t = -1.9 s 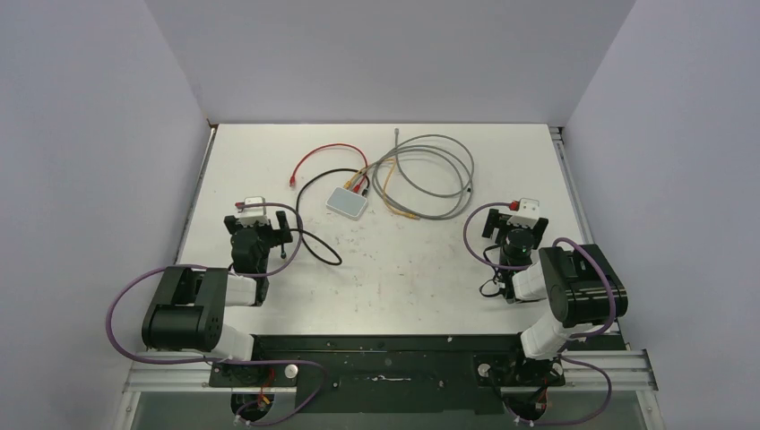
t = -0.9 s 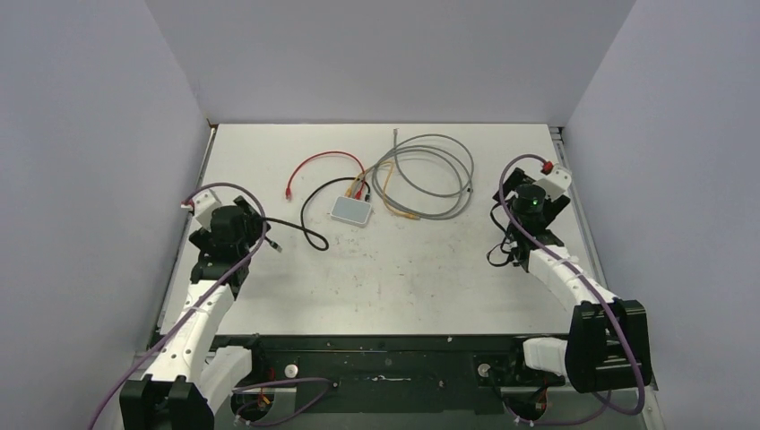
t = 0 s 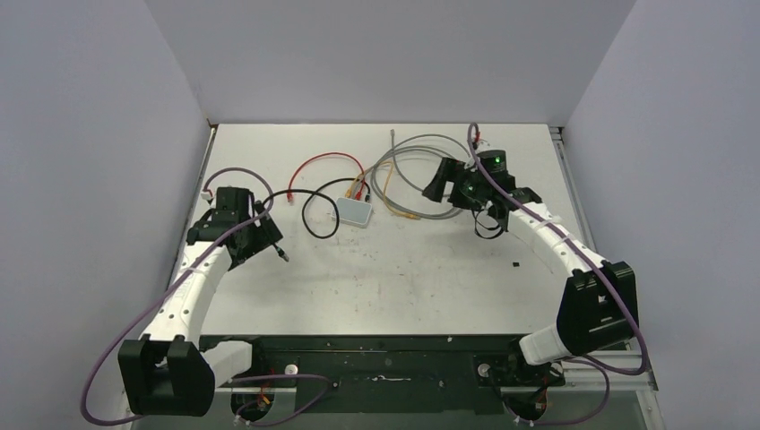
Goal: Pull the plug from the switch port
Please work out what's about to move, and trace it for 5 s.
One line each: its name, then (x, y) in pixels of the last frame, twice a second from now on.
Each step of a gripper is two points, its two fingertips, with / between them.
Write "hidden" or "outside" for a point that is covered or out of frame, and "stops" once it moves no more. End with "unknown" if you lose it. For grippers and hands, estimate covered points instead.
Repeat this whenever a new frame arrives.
black network cable: (311, 213) (316, 214) (327, 217) (329, 217) (335, 211) (348, 197) (357, 191) (359, 192) (343, 218) stops
robot's left gripper: (243, 259)/(276, 239) (255, 249)/(289, 236) (254, 254)/(291, 248) (252, 251)/(290, 252) (239, 252)/(276, 258) (238, 254)/(275, 261) (237, 252)/(273, 261) (216, 263)/(253, 263) (231, 235)/(269, 222) (266, 237)/(295, 218) (288, 248)/(308, 221)
robot's right gripper: (423, 193)/(451, 199) (351, 185)/(371, 178) (320, 205)/(333, 193) (321, 207)/(323, 206) (331, 197)/(332, 196) (357, 173)/(359, 173) (375, 162)/(377, 161) (388, 162)/(391, 162) (384, 174)/(408, 176) (378, 200)/(404, 200) (368, 232)/(391, 226)

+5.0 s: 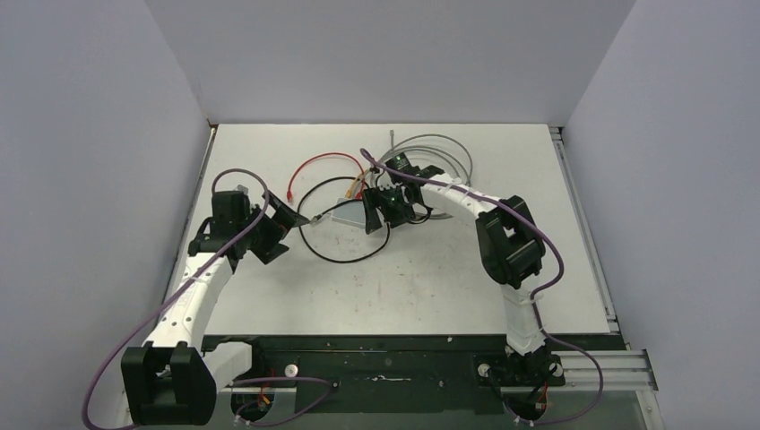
small grey network switch: (353, 211) (353, 211) (353, 211) (353, 211) (353, 211) (353, 211) (353, 211) (362, 213) (377, 215) (367, 216) (350, 216)
black network cable: (342, 220) (323, 221) (315, 223) (315, 224) (315, 225) (315, 225) (315, 225) (321, 225) (332, 228) (327, 228) (310, 227)
red network cable: (327, 171) (327, 171) (327, 171) (327, 171) (327, 171) (327, 171) (327, 171) (331, 175) (339, 180) (335, 179) (324, 177)
yellow network cable: (384, 191) (384, 191) (384, 191) (384, 191) (387, 191) (387, 191) (387, 191) (393, 190) (401, 189) (397, 189) (389, 191)
robot's left gripper: (288, 247)/(307, 220) (260, 228)/(277, 199) (258, 234)/(276, 205) (271, 249)/(285, 221) (299, 226)/(316, 203) (314, 196)/(335, 181) (330, 197)/(352, 185) (349, 205)/(370, 195) (347, 222)/(369, 208) (339, 219)/(358, 200) (322, 221)/(344, 200)
robot's right gripper: (368, 232)/(390, 227) (328, 264)/(341, 258) (326, 265)/(347, 250) (340, 209)/(365, 199) (363, 203)/(389, 198) (380, 215)/(406, 212) (389, 211)/(413, 211) (379, 207)/(399, 209) (377, 203)/(397, 205) (372, 214)/(385, 214) (356, 233)/(372, 232)

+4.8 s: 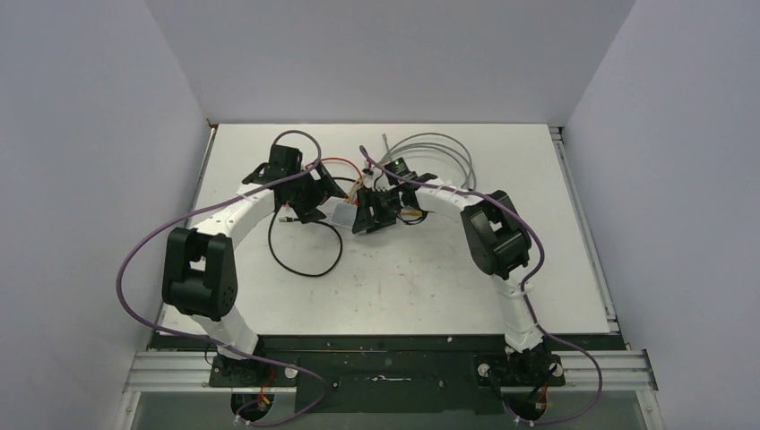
small grey network switch: (349, 216) (351, 217) (352, 217) (352, 217) (352, 216) (351, 218) (348, 223) (350, 239) (359, 248) (360, 251) (360, 254)
black network cable: (310, 227) (311, 227) (311, 227) (311, 227) (311, 227) (310, 227) (309, 228) (322, 231) (339, 232) (346, 230) (350, 228)
red network cable: (324, 177) (325, 178) (325, 178) (325, 178) (325, 178) (325, 179) (331, 182) (361, 198) (386, 211) stops
yellow network cable: (389, 191) (389, 191) (389, 191) (389, 191) (389, 191) (389, 192) (394, 197) (410, 230) (414, 265) (412, 274) (410, 274)
coiled grey network cable: (423, 173) (422, 173) (422, 174) (422, 175) (422, 175) (422, 175) (422, 175) (442, 204) (464, 259) (467, 278) (464, 282)
robot's left gripper: (326, 215)/(346, 196) (342, 223)/(361, 198) (349, 233)/(363, 207) (350, 236)/(363, 209) (346, 233)/(357, 205) (347, 232)/(356, 209) (341, 235)/(354, 215) (338, 247)/(360, 236) (348, 252)/(372, 252) (346, 250)/(370, 254) (336, 243)/(366, 246)
robot's right gripper: (354, 231)/(368, 230) (371, 208)/(388, 209) (379, 197)/(397, 198) (388, 202)/(407, 203) (389, 203)/(408, 204) (390, 206)/(409, 206) (393, 198)/(412, 198) (402, 194)/(422, 197) (405, 196)/(426, 198) (407, 202)/(427, 205) (405, 206)/(426, 208)

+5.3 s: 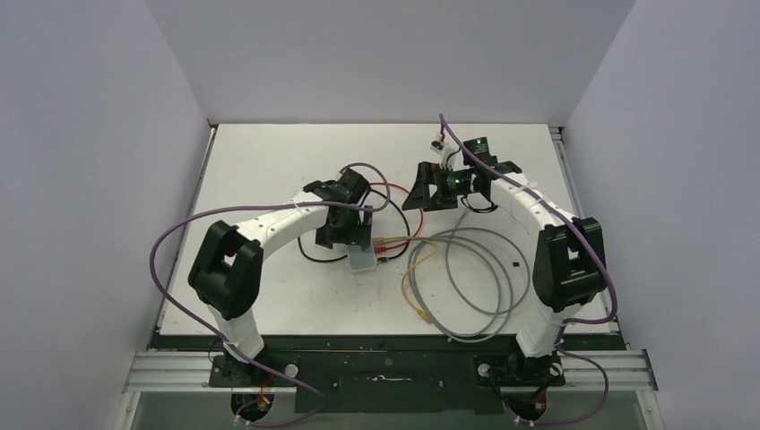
robot's left gripper: (333, 247)/(363, 248) (335, 267)/(364, 258) (345, 267)/(375, 257) (347, 269)/(378, 259) (347, 265)/(371, 259) (342, 264)/(365, 262) stops
robot's right gripper: (403, 208)/(423, 209) (381, 227)/(399, 226) (373, 228)/(387, 228) (375, 228)/(387, 229) (377, 228)/(389, 230) (377, 231)/(390, 233) (378, 241)/(389, 243) (374, 242)/(382, 246) (372, 244)/(377, 248) (370, 244)/(374, 248) (366, 242)/(372, 248)

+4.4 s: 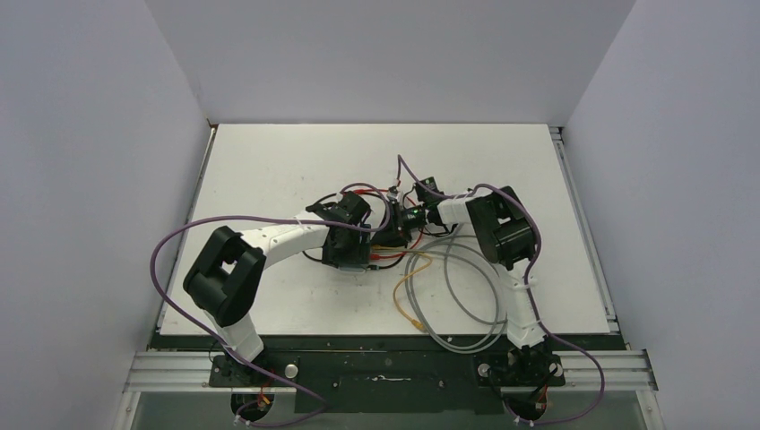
small grey network switch: (353, 253) (352, 253) (350, 253) (350, 253) (343, 254) (340, 255) (340, 256) stops
yellow network cable: (403, 284) (403, 284) (403, 284) (403, 284) (405, 284) (408, 278) (408, 262) (401, 223) (418, 198) (430, 166) (443, 129)
robot's left gripper: (340, 266)/(363, 266) (340, 266)/(363, 266) (339, 266)/(362, 266) (338, 266)/(361, 266) (327, 269)/(351, 266) stops
robot's right gripper: (371, 244)/(374, 248) (366, 242)/(372, 249) (368, 246)/(370, 248) (368, 246)/(370, 248) (373, 248)/(375, 249) (375, 246)/(377, 247) (374, 206)/(376, 207) (386, 160)/(388, 161) (415, 117)/(418, 117) (433, 86)/(435, 86) (442, 54)/(445, 54)

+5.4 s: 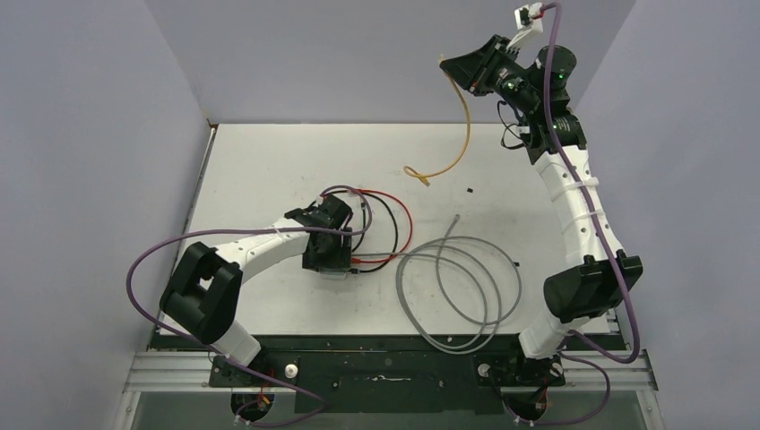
small grey network switch: (334, 260) (333, 261) (332, 261) (332, 261) (334, 259) (336, 257) (336, 257) (336, 257) (336, 258) (338, 258) (358, 258)
yellow network cable: (448, 132) (463, 150) (454, 163) (454, 169) (459, 169) (466, 173) stops
robot's left gripper: (320, 269)/(344, 269) (318, 271)/(342, 271) (317, 271)/(341, 271) (318, 271)/(341, 271) (319, 269)/(343, 269) (320, 266)/(344, 267) (320, 266)/(344, 267) (321, 266)/(344, 267) (320, 267)/(344, 267) (325, 268)/(348, 267) (339, 266)/(341, 266)
robot's right gripper: (443, 63)/(446, 64) (458, 80)/(461, 82) (448, 103)/(451, 105) (462, 128)/(465, 129) (486, 117)/(489, 119) (486, 105)/(506, 118) (481, 116)/(503, 131) (452, 135)/(476, 147) (418, 180)/(440, 190) (390, 211)/(408, 220) (376, 228)/(389, 236)

